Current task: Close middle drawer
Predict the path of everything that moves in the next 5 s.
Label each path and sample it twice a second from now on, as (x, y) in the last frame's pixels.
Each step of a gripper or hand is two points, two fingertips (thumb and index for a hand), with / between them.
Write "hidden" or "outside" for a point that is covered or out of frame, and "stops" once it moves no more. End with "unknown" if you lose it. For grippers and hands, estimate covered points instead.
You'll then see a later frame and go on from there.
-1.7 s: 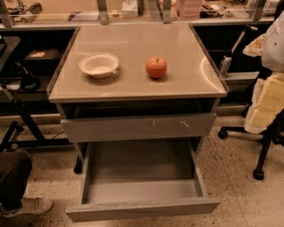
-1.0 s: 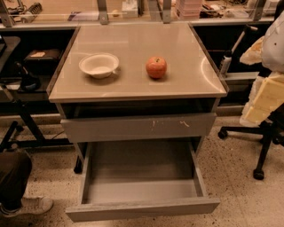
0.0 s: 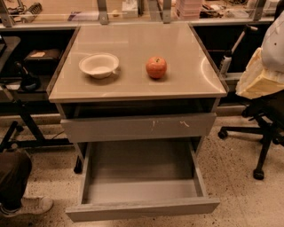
robot gripper: (237, 93)/(237, 89) (238, 96)/(238, 91) (242, 129)/(241, 124) (244, 164)/(243, 159) (241, 172)/(241, 168) (219, 196)/(219, 192) (206, 210)/(206, 206) (196, 220)/(196, 216) (183, 225)/(183, 221) (174, 225)/(174, 223) (173, 225)/(173, 224)
human hand: outside outside outside outside (0, 159)/(1, 156) (1, 160)/(10, 157) outside outside outside outside outside

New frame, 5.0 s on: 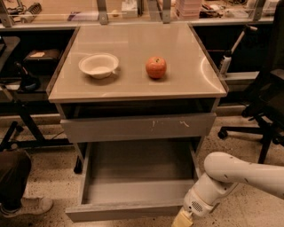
gray wooden drawer: (142, 178) (142, 178) (141, 177) (141, 175) (141, 174) (141, 172) (141, 172) (141, 172) (141, 170) (140, 168) (140, 167)
robot gripper: (173, 225)/(173, 224) (172, 224)/(172, 221) (172, 219)/(171, 216) (172, 213)/(171, 210) (172, 207)/(171, 204) (172, 207)/(172, 204) (172, 207)/(172, 204) (170, 211)/(173, 201) (166, 215)/(177, 195) (165, 216)/(179, 191) (168, 213)/(176, 196)

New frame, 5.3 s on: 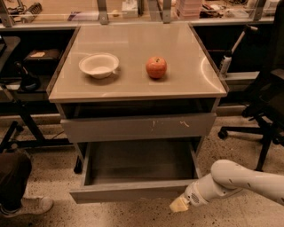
gray wooden drawer: (140, 167) (140, 167) (140, 167) (140, 167) (140, 167) (140, 164) (139, 157) stops
robot gripper: (171, 208)/(172, 204) (170, 201)/(169, 198) (166, 192)/(165, 188) (166, 191)/(166, 188) (166, 191)/(166, 188) (161, 199)/(171, 181) (162, 202)/(177, 175) (161, 199)/(173, 179) (164, 194)/(168, 184) (165, 188)/(165, 185) (165, 182)/(164, 179)

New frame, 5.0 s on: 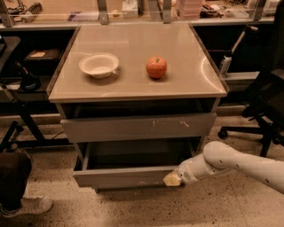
gray wooden drawer: (139, 157) (139, 157) (139, 156) (139, 155) (139, 155) (138, 149) stops
robot gripper: (165, 182)/(164, 179) (164, 178)/(163, 175) (162, 176)/(162, 173) (162, 176)/(162, 173) (163, 176)/(162, 173) (158, 184)/(169, 163) (157, 187)/(173, 159) (157, 183)/(167, 166) (160, 178)/(164, 170) (162, 174)/(161, 171) (160, 170)/(160, 167)

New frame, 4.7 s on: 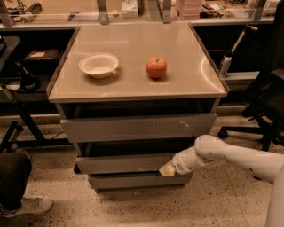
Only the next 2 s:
robot gripper: (161, 172)/(160, 170) (160, 168)/(159, 165) (158, 168)/(160, 163) (157, 169)/(162, 161) (155, 171)/(163, 159)

